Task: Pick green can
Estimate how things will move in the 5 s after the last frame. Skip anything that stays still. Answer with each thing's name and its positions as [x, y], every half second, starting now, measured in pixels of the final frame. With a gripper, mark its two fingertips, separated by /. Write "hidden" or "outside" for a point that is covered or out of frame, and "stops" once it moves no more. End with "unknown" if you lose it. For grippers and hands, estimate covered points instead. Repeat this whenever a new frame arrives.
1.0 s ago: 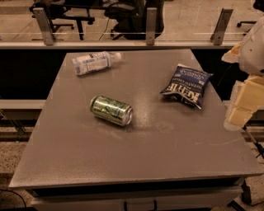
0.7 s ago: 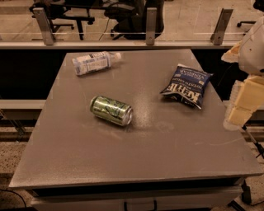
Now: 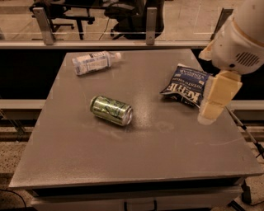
green can: [111, 111] [111, 111] [111, 111] [111, 111] [111, 111] [111, 111] [111, 111] [111, 111] [111, 111] [112, 107] [114, 97]
robot gripper: [204, 121]/[201, 57] [178, 117]/[179, 57] [152, 113]/[159, 57] [132, 119]/[142, 65] [117, 123]/[129, 71] [108, 126]/[120, 76] [105, 129]/[117, 80] [105, 129]/[117, 88] [109, 125]/[119, 101] [111, 118]/[118, 100] [114, 108]/[120, 90]

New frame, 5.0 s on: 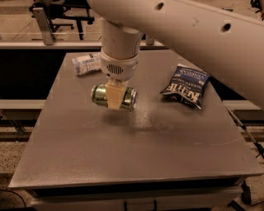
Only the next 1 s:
green can: [114, 97] [111, 88] [108, 79]
robot gripper: [114, 108]/[120, 90] [112, 100]/[118, 81] [110, 91]/[116, 73]

